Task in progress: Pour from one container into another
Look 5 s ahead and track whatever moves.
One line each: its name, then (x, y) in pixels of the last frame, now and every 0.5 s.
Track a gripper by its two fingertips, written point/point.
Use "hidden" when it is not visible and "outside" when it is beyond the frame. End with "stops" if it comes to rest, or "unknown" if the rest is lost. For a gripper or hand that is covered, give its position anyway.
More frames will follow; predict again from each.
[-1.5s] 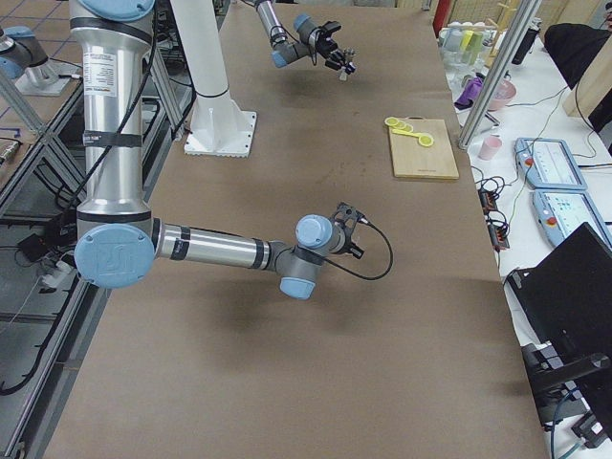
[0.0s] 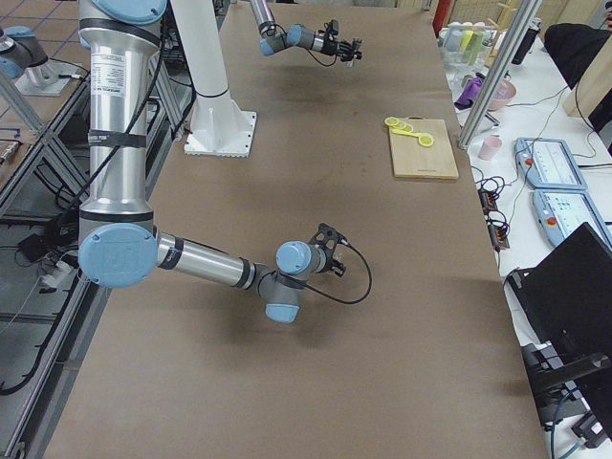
metal jigger: (353, 53) (351, 57) (351, 62) (352, 68) (353, 73) stops
robot's left gripper: (361, 57)/(362, 59) (359, 58)/(360, 60) (359, 67)/(360, 69) (360, 67)/(361, 70) (360, 68)/(362, 72) (360, 67)/(362, 73) (359, 65)/(362, 74) (357, 63)/(361, 74) (356, 57)/(360, 68) (356, 49)/(359, 60) (361, 45)/(362, 58)
robot's right gripper: (329, 259)/(341, 266) (327, 262)/(339, 270) (327, 262)/(339, 270) (321, 255)/(343, 269) (318, 254)/(340, 268) (316, 257)/(338, 272) (308, 267)/(332, 283) (297, 280)/(320, 301) (317, 283)/(335, 309) (327, 270)/(336, 301) (310, 262)/(312, 292)

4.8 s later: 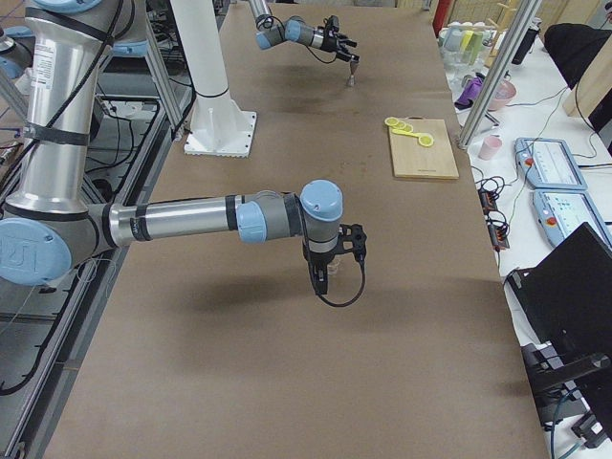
robot's left gripper: (357, 47)/(359, 60) (370, 43)/(370, 57) (380, 44)/(375, 58) (382, 34)/(374, 48) (379, 21)/(371, 34) (378, 12)/(371, 24) (368, 6)/(363, 17) outside/(346, 2) outside stops
robot's right gripper: (317, 261)/(320, 291) (294, 279)/(298, 310) (278, 314)/(281, 350) (274, 322)/(278, 360) (274, 323)/(278, 361) (278, 321)/(282, 358) (278, 322)/(282, 359) (277, 324)/(282, 362) (280, 325)/(286, 363) stops

